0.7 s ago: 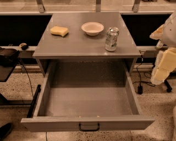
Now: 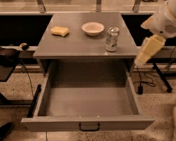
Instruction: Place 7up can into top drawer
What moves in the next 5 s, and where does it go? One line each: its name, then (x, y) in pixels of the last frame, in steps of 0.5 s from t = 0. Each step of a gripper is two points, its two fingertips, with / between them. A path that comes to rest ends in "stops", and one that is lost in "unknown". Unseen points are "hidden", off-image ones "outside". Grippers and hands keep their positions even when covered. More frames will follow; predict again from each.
silver-green 7up can: (112, 39) (112, 39) (112, 39) (107, 39) (109, 39) (115, 41) (114, 44) (111, 52) (99, 69) (86, 84) (78, 84)
robot gripper with yellow fingers: (137, 63)/(142, 26) (121, 54)/(129, 25) (105, 45)/(115, 25) (98, 43)/(105, 30) (101, 39)/(108, 29) (107, 42)/(113, 29) (106, 47)/(110, 31) (102, 54)/(107, 39) (91, 71)/(94, 58) (79, 86)/(80, 74) (70, 87)/(71, 75)

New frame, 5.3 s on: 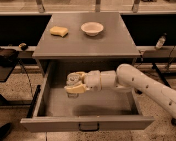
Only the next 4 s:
silver-green 7up can: (73, 86) (70, 93) (70, 92) (72, 90) (72, 88) (72, 88) (72, 89) (72, 90) (73, 91)
robot gripper with yellow fingers: (65, 88)/(68, 75) (62, 95)/(66, 83) (61, 94)/(66, 83) (65, 92)/(67, 81) (66, 92)/(68, 80) (66, 92)/(67, 80) (65, 93)/(67, 80) (66, 97)/(68, 79) (70, 103)/(73, 72)

